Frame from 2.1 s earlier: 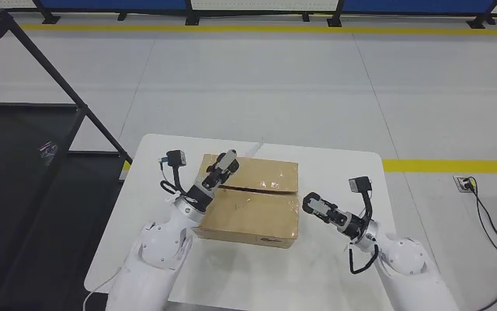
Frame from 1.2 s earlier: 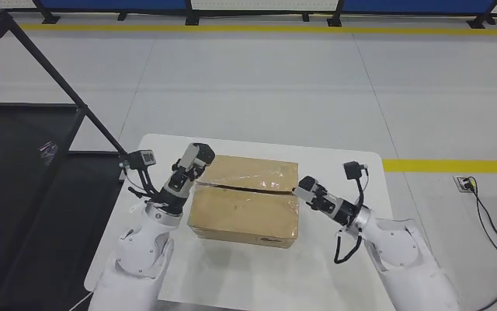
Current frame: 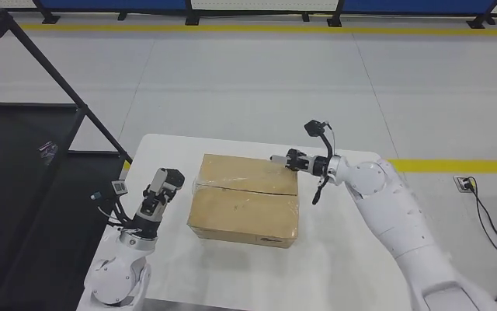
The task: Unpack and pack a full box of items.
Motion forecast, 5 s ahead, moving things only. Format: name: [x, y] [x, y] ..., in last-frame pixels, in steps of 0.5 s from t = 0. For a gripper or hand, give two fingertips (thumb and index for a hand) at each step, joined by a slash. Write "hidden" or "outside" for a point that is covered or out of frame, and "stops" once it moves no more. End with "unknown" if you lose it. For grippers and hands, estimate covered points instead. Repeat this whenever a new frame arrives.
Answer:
robot's left gripper: [176, 172]/[161, 171] [178, 170]/[166, 169] [174, 170]/[158, 170] [176, 169]/[161, 169] [177, 169]/[162, 169] [178, 170]/[164, 169] [181, 169]/[168, 168] [180, 170]/[167, 170] [177, 170]/[163, 170] [182, 171]/[172, 168] [188, 174]/[182, 169]
robot's right gripper: [271, 158]/[288, 157] [270, 163]/[285, 158] [263, 162]/[275, 158] [270, 166]/[282, 161] [272, 172]/[283, 165] [274, 163]/[288, 156] [272, 174]/[291, 154] [267, 185]/[287, 154] [269, 170]/[272, 165] [266, 169]/[266, 169] [257, 173]/[258, 172]

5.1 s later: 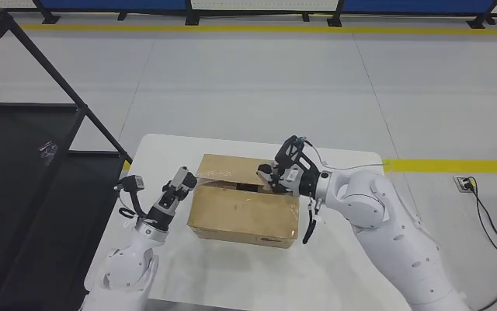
robot's left gripper: [189, 175]/[183, 169] [198, 172]/[192, 161] [204, 176]/[201, 164] [205, 177]/[201, 165] [194, 173]/[184, 163] [182, 174]/[169, 166] [202, 178]/[195, 169] [205, 178]/[198, 169] [203, 176]/[196, 168] [209, 177]/[204, 168] [216, 177]/[212, 169]
robot's right gripper: [256, 172]/[256, 172] [255, 172]/[255, 172] [251, 170]/[251, 170] [240, 179]/[240, 178] [237, 179]/[237, 179] [237, 179]/[237, 179] [236, 185]/[237, 184] [240, 188]/[240, 188] [256, 192]/[256, 192] [262, 192]/[262, 192] [273, 191]/[273, 190]

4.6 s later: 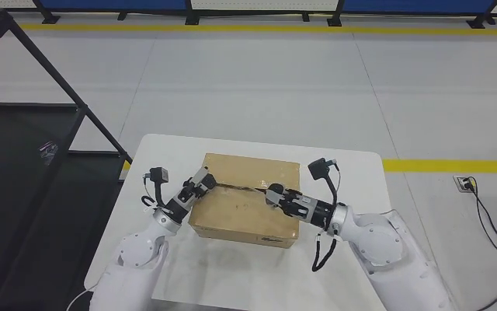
robot's left gripper: [210, 177]/[205, 168] [218, 177]/[214, 169] [223, 177]/[220, 169] [226, 176]/[223, 168] [226, 176]/[224, 168] [228, 177]/[226, 168] [228, 177]/[225, 169] [229, 177]/[226, 169] [223, 173]/[218, 166] stops
robot's right gripper: [264, 192]/[264, 192] [275, 190]/[275, 190] [279, 187]/[279, 187] [279, 186]/[284, 186] [281, 182]/[291, 183] [282, 176]/[295, 174] [277, 169]/[294, 168] [274, 175]/[284, 174] [278, 175]/[279, 175] [278, 185]/[279, 185] [277, 187]/[278, 187]

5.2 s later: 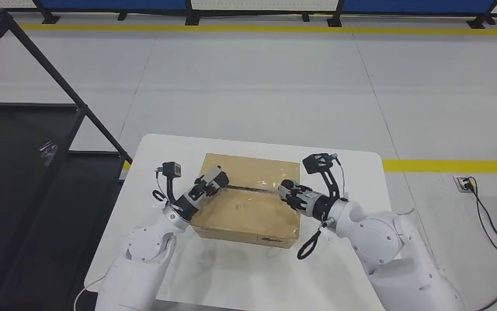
robot's left gripper: [223, 174]/[217, 167] [226, 174]/[221, 166] [225, 174]/[221, 166] [227, 175]/[225, 165] [226, 174]/[222, 164] [225, 173]/[220, 164] [227, 174]/[222, 165] [231, 175]/[227, 167] [234, 177]/[231, 168] stops
robot's right gripper: [277, 187]/[278, 187] [283, 190]/[283, 190] [284, 192]/[285, 192] [287, 191]/[287, 191] [285, 181]/[285, 181] [281, 180]/[282, 180] [286, 176]/[287, 176] [289, 180]/[289, 180] [288, 183]/[288, 183] [279, 188]/[297, 180] [277, 182]/[313, 171]

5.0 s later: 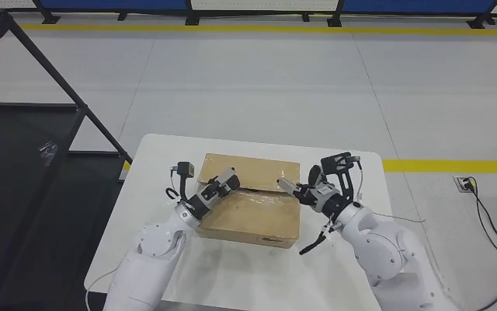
robot's left gripper: [234, 177]/[231, 169] [227, 172]/[221, 167] [198, 166]/[188, 164] [197, 172]/[186, 171] [199, 175]/[189, 174] [198, 176]/[188, 175] [196, 176]/[185, 176] [194, 177]/[182, 177] [204, 189]/[194, 198] [170, 193]/[157, 190] [184, 193]/[175, 187]
robot's right gripper: [277, 182]/[313, 171] [262, 202]/[288, 178] [273, 224]/[297, 189] [265, 230]/[295, 186] [266, 221]/[287, 186] [268, 214]/[279, 193] [274, 197]/[274, 197] [266, 185]/[266, 185] [264, 187]/[264, 187] [267, 188]/[267, 187] [269, 189]/[269, 189]

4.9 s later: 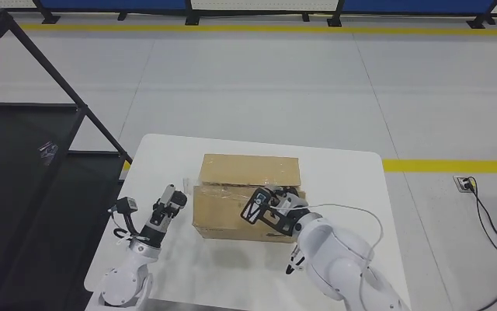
robot's left gripper: [179, 194]/[170, 186] [189, 189]/[187, 185] [188, 188]/[188, 188] [180, 190]/[180, 190] [179, 189]/[179, 189] [180, 185]/[180, 185] [183, 184]/[183, 184] [184, 184]/[184, 184] [183, 184]/[183, 184] [185, 185]/[185, 185] [187, 186]/[187, 186]
robot's right gripper: [268, 189]/[268, 188] [270, 190]/[270, 190] [272, 193]/[272, 192] [273, 193]/[274, 192] [271, 206]/[295, 178] [273, 223]/[315, 176] [241, 264]/[256, 201] [225, 260]/[235, 202] [223, 254]/[235, 199] [217, 254]/[229, 197] [214, 250]/[226, 196]

